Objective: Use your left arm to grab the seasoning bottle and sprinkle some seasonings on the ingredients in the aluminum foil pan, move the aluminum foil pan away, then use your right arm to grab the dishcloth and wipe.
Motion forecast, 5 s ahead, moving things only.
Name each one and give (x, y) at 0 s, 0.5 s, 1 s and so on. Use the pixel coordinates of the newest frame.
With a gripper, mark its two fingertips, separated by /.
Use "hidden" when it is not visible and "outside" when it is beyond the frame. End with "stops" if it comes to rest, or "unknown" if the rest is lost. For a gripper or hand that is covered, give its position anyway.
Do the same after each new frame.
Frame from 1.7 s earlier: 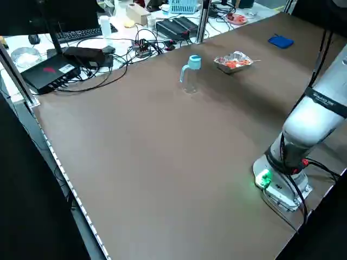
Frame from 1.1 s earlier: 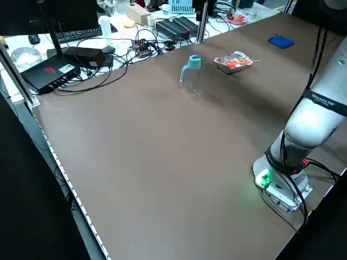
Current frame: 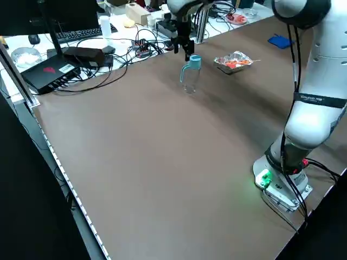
clear seasoning bottle with blue lid: (190, 74) (190, 74) (190, 74) (190, 74) (190, 74) (191, 73) (191, 73) (191, 72) (192, 69) (194, 66) (202, 59)
left gripper: (176, 53)/(188, 61) (177, 65)/(187, 72) (177, 69)/(187, 76) (177, 71)/(186, 77) (178, 73)/(185, 78) (179, 74)/(185, 78) (180, 75)/(184, 77) (181, 74)/(184, 76) (182, 70)/(185, 72) (184, 66)/(187, 68) (193, 56)/(196, 58)

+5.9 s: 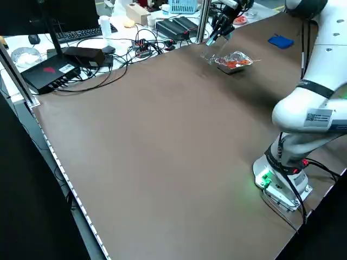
clear seasoning bottle with blue lid: (216, 46) (215, 48) (214, 49) (214, 50) (216, 52) (218, 53) (221, 52) (223, 51) (225, 50) (227, 48) (225, 44)
left gripper: (211, 37)/(214, 40) (211, 39)/(214, 41) (211, 40)/(214, 43) (211, 41)/(214, 44) (213, 42)/(217, 45) (216, 43)/(219, 46) (218, 42)/(221, 45) (220, 41)/(224, 44) (222, 40)/(226, 42) (224, 37)/(227, 40) (221, 34)/(224, 37)

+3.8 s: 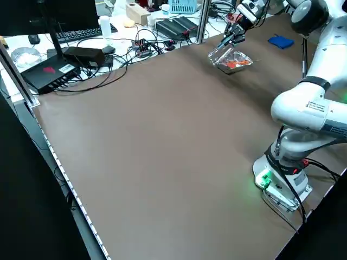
clear seasoning bottle with blue lid: (224, 51) (226, 49) (228, 47) (219, 39) (209, 36) (200, 50) (192, 62) (191, 65) (190, 68) (189, 71) (188, 71)
blue dishcloth: (281, 41) (281, 41) (281, 41) (281, 41) (281, 41) (281, 41) (281, 41) (281, 41) (281, 41) (281, 40) (283, 35)
left gripper: (222, 41)/(225, 43) (223, 38)/(226, 41) (224, 36)/(228, 39) (213, 32)/(216, 34) (201, 33)/(204, 34) (190, 49)/(193, 51) (181, 63)/(184, 65) (180, 67)/(183, 69) (179, 70)/(182, 72) (178, 72)/(181, 75) (176, 69)/(183, 74)
right gripper: outside outside outside outside (283, 25)/(289, 28) (279, 32)/(284, 35) (275, 37)/(280, 41) (276, 38)/(280, 41) (277, 39)/(280, 41) (278, 38)/(280, 40) (281, 31)/(283, 33)

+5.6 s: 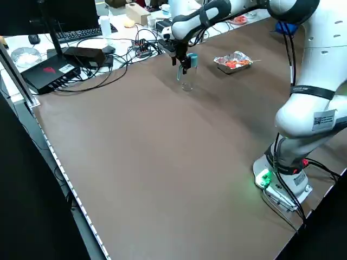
blue dishcloth: (286, 28) (290, 18) (293, 8) hidden hidden hidden hidden hidden hidden hidden hidden
left gripper: (174, 66)/(184, 74) (186, 51)/(196, 58) (198, 36)/(207, 42) (209, 47)/(219, 47) (220, 58)/(230, 53) (218, 62)/(228, 57) (218, 65)/(227, 60) (220, 66)/(226, 63) (222, 68)/(225, 66) stops
right gripper: (285, 23)/(287, 24) (289, 12)/(291, 14) (293, 2)/(296, 3) outside outside outside outside outside outside outside outside

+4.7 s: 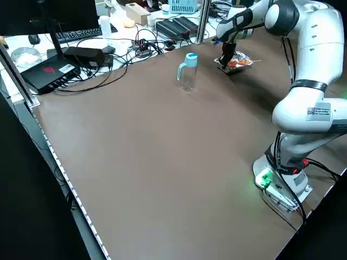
aluminum foil pan with food: (234, 62) (235, 60) (245, 61) (256, 66) (266, 79) (271, 85) (274, 88) stops
blue dishcloth: hidden hidden hidden (282, 25) hidden hidden (250, 56) (246, 61) (242, 65) (241, 66) (243, 64)
left gripper: (223, 68)/(225, 67) (225, 64)/(227, 62) (233, 65)/(235, 63) (243, 70)/(245, 68) (255, 84)/(257, 82) (260, 90)/(264, 87) (264, 95)/(271, 90) (251, 79)/(261, 72) (229, 64)/(241, 60) (212, 49)/(226, 47) (207, 34)/(219, 32)
right gripper: outside outside outside (278, 22)/(280, 23) (262, 36)/(264, 37) (255, 44)/(257, 46) (249, 53)/(251, 54) (244, 58)/(246, 60) (240, 63)/(242, 64) (238, 65)/(240, 66) (240, 62)/(242, 64)

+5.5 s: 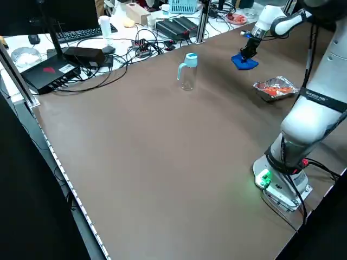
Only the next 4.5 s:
blue dishcloth: (245, 62) (240, 66) (238, 68) (242, 65) (245, 63) (256, 52) (272, 36) (285, 25) (283, 29) (284, 34)
right gripper: (242, 60)/(244, 61) (237, 64)/(240, 65) (236, 65)/(238, 67) (239, 63)/(242, 64) (243, 61)/(245, 62) (254, 49)/(256, 51) (270, 32)/(273, 33) (283, 19)/(286, 20) (283, 23)/(285, 25) (284, 28)/(286, 30)

